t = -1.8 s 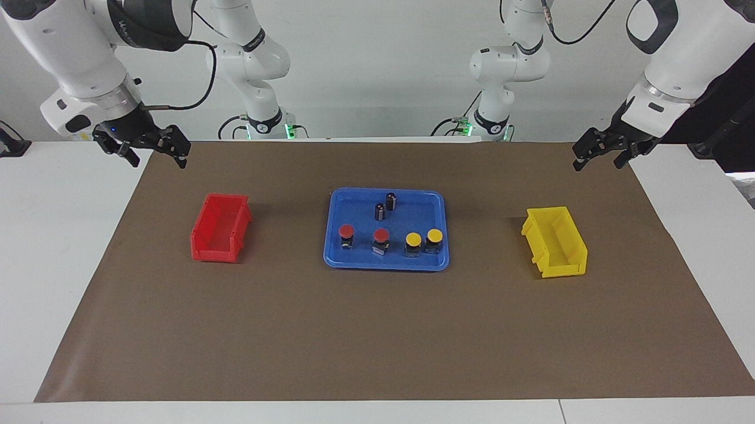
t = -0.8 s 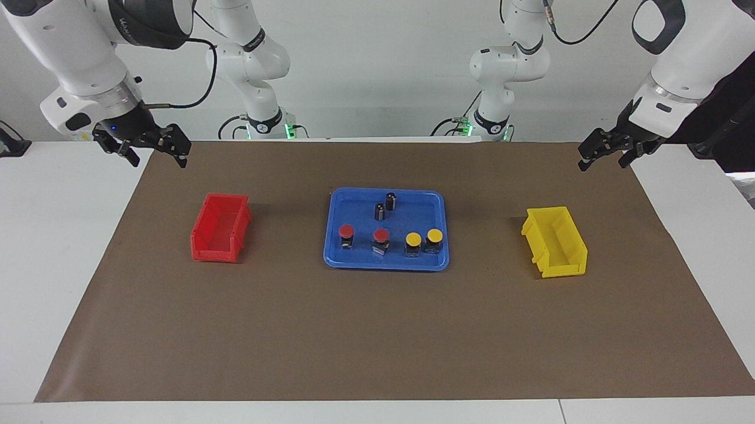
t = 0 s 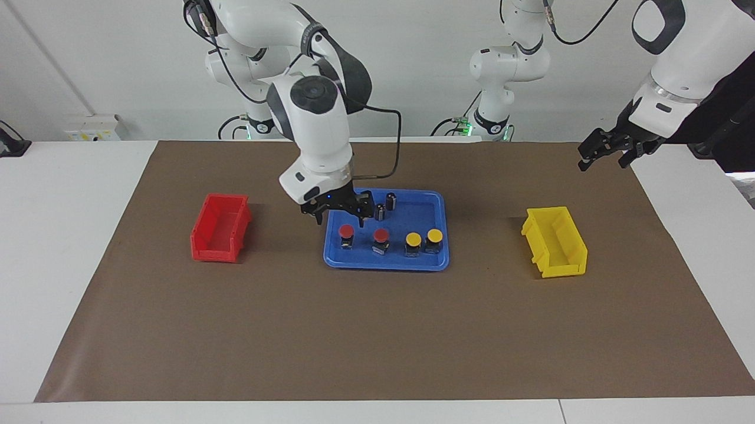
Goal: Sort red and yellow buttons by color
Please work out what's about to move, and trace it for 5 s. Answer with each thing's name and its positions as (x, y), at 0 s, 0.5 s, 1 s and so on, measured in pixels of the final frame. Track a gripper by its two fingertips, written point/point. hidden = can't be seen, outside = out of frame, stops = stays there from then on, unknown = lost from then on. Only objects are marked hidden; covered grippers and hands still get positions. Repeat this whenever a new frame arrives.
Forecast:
red push button: (346, 237) (346, 237) (346, 237) (346, 237) (322, 231) (280, 217) (230, 200) (224, 206) (223, 212) (226, 216) (226, 217)
robot's left gripper: (585, 168)/(622, 164) (585, 168)/(622, 164) (583, 167)/(620, 164) (583, 167)/(620, 164) (583, 167)/(620, 164) (579, 174)/(617, 171) (471, 210)/(506, 207) (428, 242)/(459, 239) (426, 240)/(453, 236) (427, 241)/(446, 238) (427, 242)/(441, 240)
robot's right gripper: (320, 222)/(359, 224) (330, 234)/(363, 236) (330, 233)/(360, 235) (337, 233)/(361, 234) (333, 235)/(348, 237) (264, 204)/(281, 204) (220, 198)/(235, 196) (212, 200)/(227, 198) (216, 208)/(230, 206) (219, 213)/(233, 211) (214, 213)/(236, 210)

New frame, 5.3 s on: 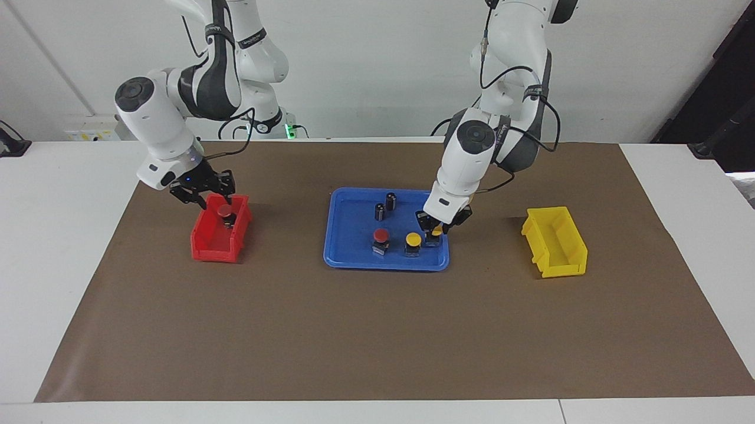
red push button: (380, 241) (380, 241) (380, 241) (380, 241) (380, 241) (380, 241) (333, 232) (252, 223) (213, 223) (214, 227) (218, 232)
yellow push button: (434, 236) (496, 215) (550, 223) (562, 230) (558, 232) (552, 228) stops
robot's left gripper: (428, 235)/(442, 233) (485, 206)/(500, 203) (565, 216)/(580, 214) (573, 228)/(588, 227) (559, 230)/(573, 229) (551, 227)/(564, 226) (548, 226)/(562, 225) (548, 227)/(566, 226) (565, 209)/(600, 208) (574, 167)/(615, 167) (462, 214)/(499, 213)
robot's right gripper: (205, 207)/(229, 202) (269, 206)/(297, 204) (352, 223)/(379, 224) (364, 232)/(390, 233) (365, 238)/(390, 239) (369, 240)/(387, 241) (354, 240)/(369, 241) (223, 210)/(240, 210) (205, 223)/(221, 222) (202, 225)/(217, 223) (208, 233)/(223, 231)

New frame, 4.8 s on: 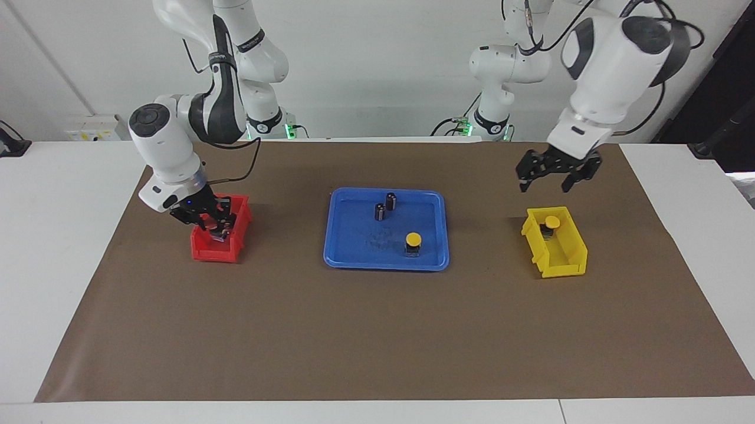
yellow push button: (413, 244) (413, 244) (413, 244) (413, 244) (419, 237) (497, 226) (570, 237) (566, 247) (562, 252) stops
robot's left gripper: (523, 190)/(562, 190) (421, 232)/(455, 230) (398, 239)/(430, 236) (401, 244)/(421, 241) (410, 236)/(424, 233) (506, 224)/(521, 221) (574, 232)/(589, 231) (564, 242)/(579, 242) (558, 250)/(572, 249) (561, 241)/(585, 240) (574, 207)/(608, 207)
robot's right gripper: (205, 229)/(220, 227) (212, 235)/(227, 233) (205, 232)/(228, 229) (179, 205)/(210, 200) (146, 157)/(190, 154) (129, 157)/(173, 156) stops

